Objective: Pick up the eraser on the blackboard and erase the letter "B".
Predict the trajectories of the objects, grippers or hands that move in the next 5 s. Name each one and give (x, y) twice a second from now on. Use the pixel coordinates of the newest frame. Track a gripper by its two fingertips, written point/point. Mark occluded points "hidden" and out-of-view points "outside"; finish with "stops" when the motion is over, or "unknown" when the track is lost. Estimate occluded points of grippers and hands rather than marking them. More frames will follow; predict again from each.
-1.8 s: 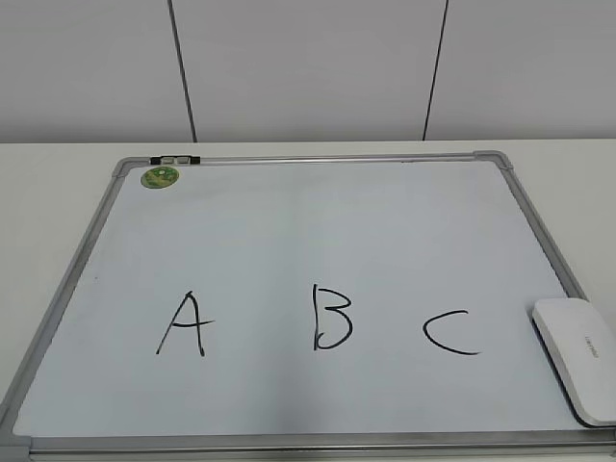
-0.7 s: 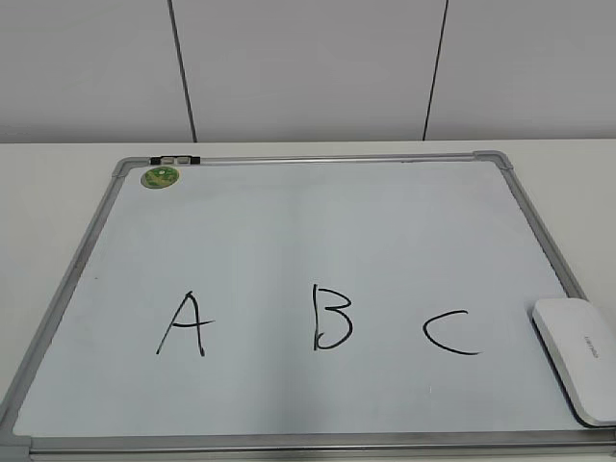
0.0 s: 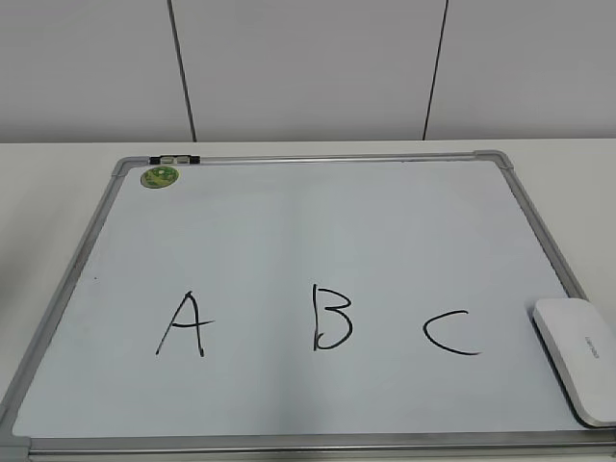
robot's left gripper: outside outside/(33, 195) (47, 237)/(78, 235) (62, 253)/(87, 251) (70, 261)/(87, 260) (81, 262)/(82, 262) stops

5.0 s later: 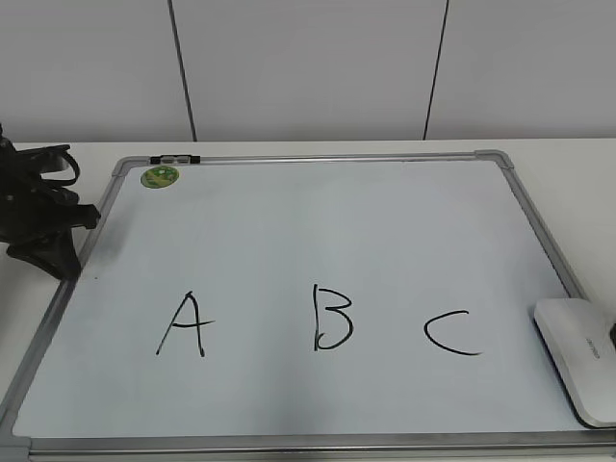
white board eraser: (583, 361) (583, 361) (583, 361) (585, 361) (586, 337) (564, 299) (450, 246) (388, 289) (370, 306) (362, 297) (359, 299)
robot's right gripper: outside (576, 346)/outside (554, 369)/outside (560, 372)/(614, 368) (568, 381)/outside (549, 305)/(604, 298) (422, 254)/(468, 235) (346, 306)/(384, 280) (347, 320)/(383, 293) (335, 308)/(371, 282) (334, 310)/(370, 285)

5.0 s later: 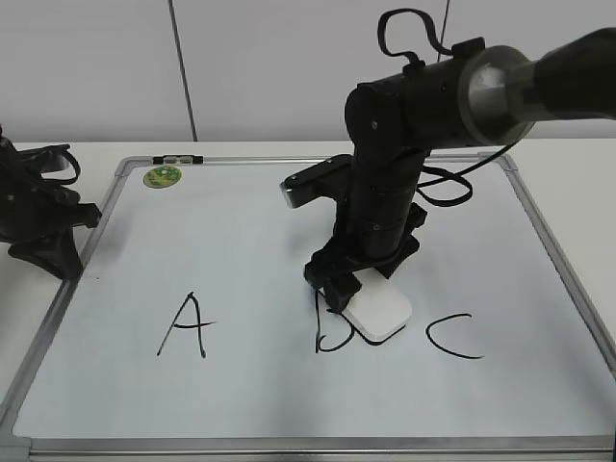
white board eraser: (362, 297) (327, 318) (310, 323) (311, 314) (338, 284) (357, 250) (380, 216) (470, 187) (549, 204) (564, 219) (556, 233)
robot's right gripper: (334, 310)/(370, 284) (311, 327)/(346, 297) (274, 359)/(308, 319) (287, 330)/(321, 293) (325, 293)/(359, 262) (341, 283)/(374, 252) (348, 224)/(384, 194) (440, 186)/(485, 164) (551, 215)/(604, 205) (535, 215)/(586, 210) (529, 233)/(579, 231)

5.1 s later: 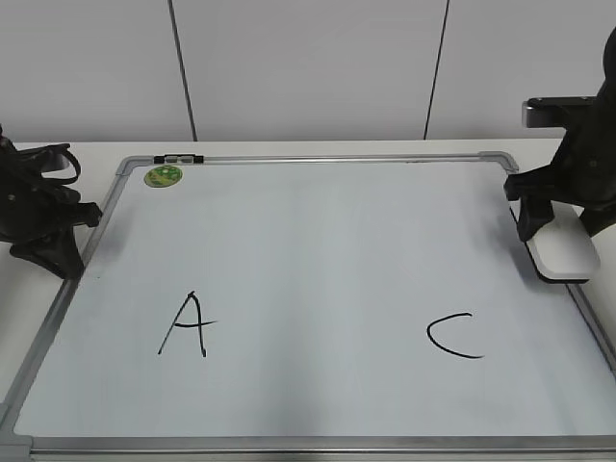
white board eraser: (554, 236) (551, 245) (547, 255) (546, 260) stops
robot's left gripper: (87, 259)/(88, 259) (88, 259)/(88, 259) (88, 258)/(89, 258) (88, 258)/(89, 258) (83, 255)/(97, 253) (73, 189)/(107, 185) (25, 72)/(64, 66) outside outside stops
robot's right gripper: (527, 237)/(577, 235) (521, 247)/(571, 246) (520, 261)/(569, 259) (520, 259)/(574, 257) (527, 190)/(582, 185) (536, 125)/(592, 120) (577, 62)/outside outside outside stops

